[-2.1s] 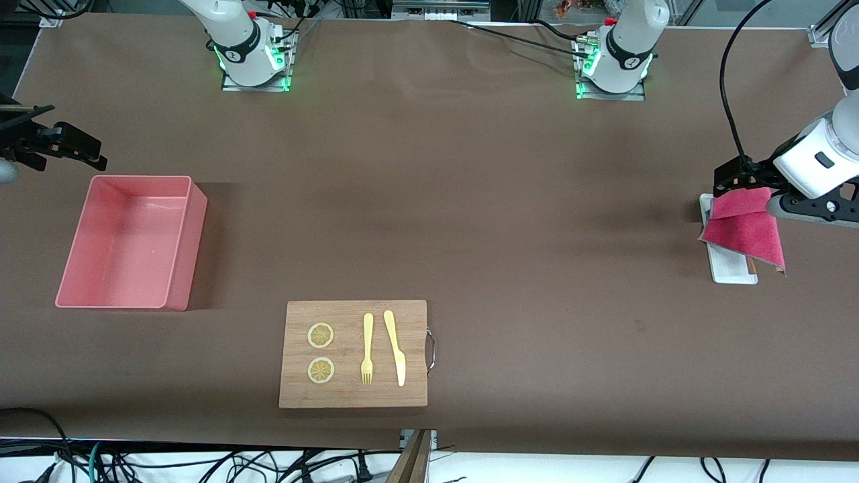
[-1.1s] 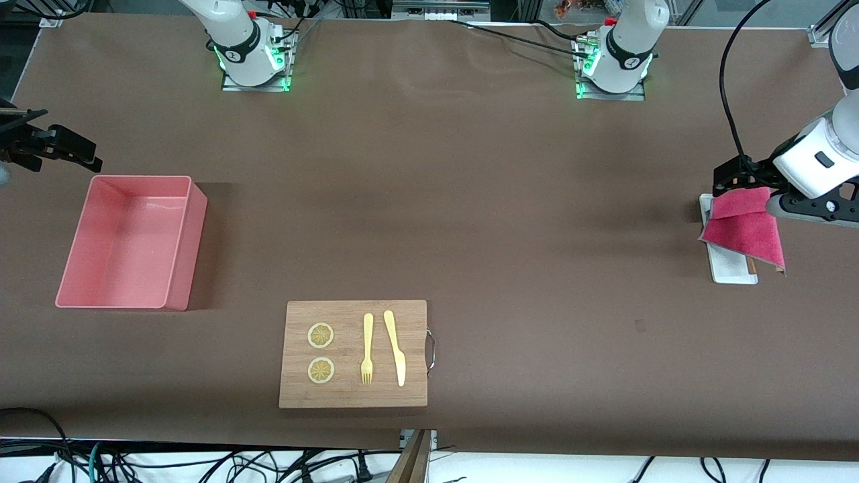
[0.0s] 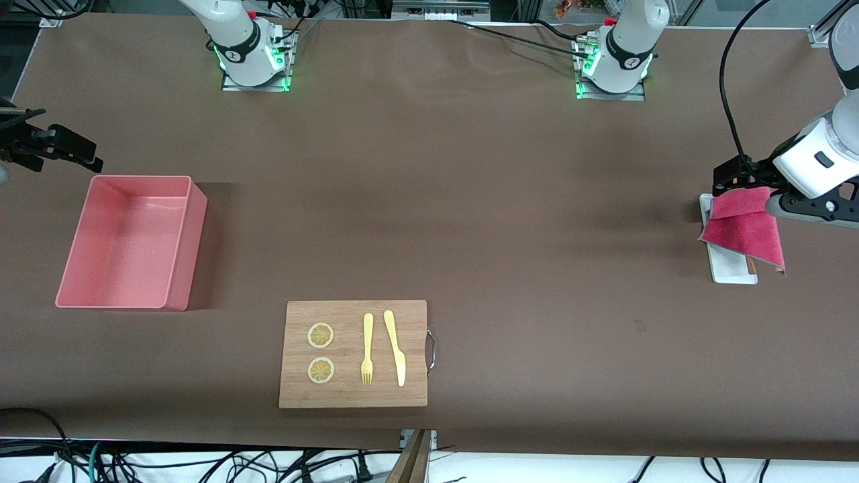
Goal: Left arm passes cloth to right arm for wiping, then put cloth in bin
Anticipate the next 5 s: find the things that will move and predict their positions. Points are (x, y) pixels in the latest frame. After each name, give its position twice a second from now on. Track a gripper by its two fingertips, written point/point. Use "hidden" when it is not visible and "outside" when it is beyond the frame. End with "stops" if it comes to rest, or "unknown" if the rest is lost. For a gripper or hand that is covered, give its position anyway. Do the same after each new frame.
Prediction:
pink and grey cloth: (745, 227) (745, 227) (745, 227) (745, 227) (745, 227) (745, 227) (745, 227) (746, 226) (756, 226) (771, 222) (765, 213)
robot's left gripper: (715, 191)/(769, 199) (722, 187)/(774, 199) (777, 183)/(819, 209) (833, 177)/outside (801, 188)/(816, 223) (768, 197)/(778, 229) (756, 209)/(762, 229) (762, 219)/(764, 225) (794, 224)/(795, 224) (829, 204)/(829, 205) (802, 198)/(803, 199)
robot's right gripper: (43, 167)/(98, 168) (43, 167)/(98, 168) (43, 167)/(98, 168) (43, 168)/(98, 169) (43, 168)/(98, 169) (43, 168)/(98, 169) (43, 169)/(98, 170) (51, 176)/(105, 177) (66, 187)/(118, 188) (93, 193)/(142, 195) (191, 209)/(227, 225)

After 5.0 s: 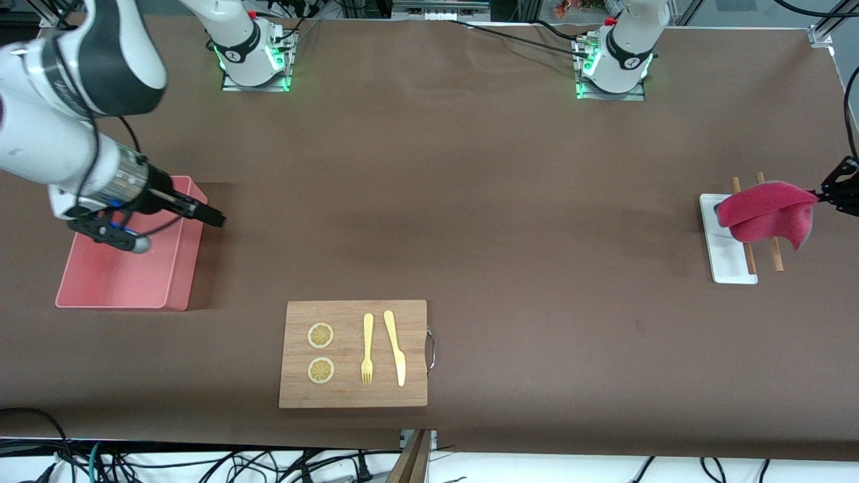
pink and grey cloth: (769, 212) (704, 226) (626, 246) (541, 268) (492, 262) (464, 254) (441, 242) (436, 239) (425, 232) (423, 229) (420, 228)
robot's left gripper: (806, 198)/(806, 199) (743, 205)/(744, 205) (648, 236)/(649, 236) (550, 241)/(551, 241) (476, 236)/(476, 236) (450, 224)/(451, 224) (430, 208)/(431, 208) (426, 206)/(427, 206) (418, 202)/(419, 203) (401, 197)/(402, 197) (401, 198)/(402, 198)
robot's right gripper: (184, 208)/(221, 223) (272, 222)/(300, 246) (348, 244)/(365, 273) (385, 255)/(395, 286) (411, 262)/(417, 293) (425, 260)/(432, 291) (427, 264)/(433, 295) (404, 266)/(413, 298) (389, 248)/(404, 279) (382, 225)/(399, 256) (393, 204)/(410, 235)

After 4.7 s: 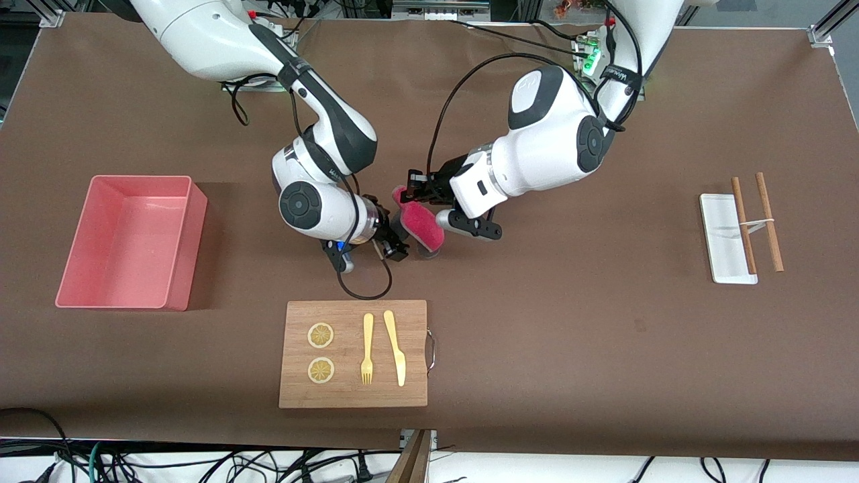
pink and grey cloth: (419, 224) (420, 231) (421, 228) (417, 240) (412, 238) (407, 216) (384, 208) (331, 228) (283, 244) (279, 247) (319, 239)
robot's left gripper: (401, 197)/(402, 197) (402, 198)/(402, 198) (403, 199)/(404, 199) (402, 200)/(405, 200) (421, 197)/(449, 208) (528, 226)/(571, 236) (632, 239)/(681, 252) (691, 207)/(747, 217) (687, 170)/(741, 180) stops
robot's right gripper: (386, 216)/(404, 248) (398, 206)/(410, 230) (406, 220)/(406, 220) (407, 222)/(407, 222) (408, 219)/(408, 219) (409, 179)/(409, 179) (370, 186)/(370, 186) (295, 221)/(295, 221) (234, 231)/(234, 231) (250, 242)/(250, 242) (329, 240)/(329, 240)

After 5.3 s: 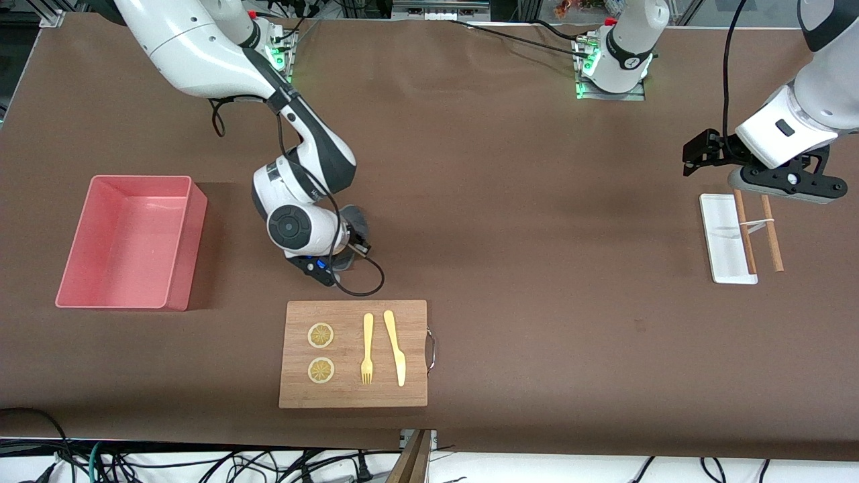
pink and grey cloth: (349, 231) (332, 236) (315, 242) (275, 252) (205, 220) (123, 208) (120, 214) (135, 222) (151, 231) stops
robot's right gripper: (356, 238)/(356, 238) (367, 237)/(367, 237) (305, 245)/(305, 245) (248, 240)/(248, 240) (158, 205)/(158, 205) (72, 189)/(72, 189) (100, 210)/(100, 210) (127, 231)/(129, 231) (91, 246)/(123, 244) (55, 215)/(102, 209) (12, 176)/(68, 167)

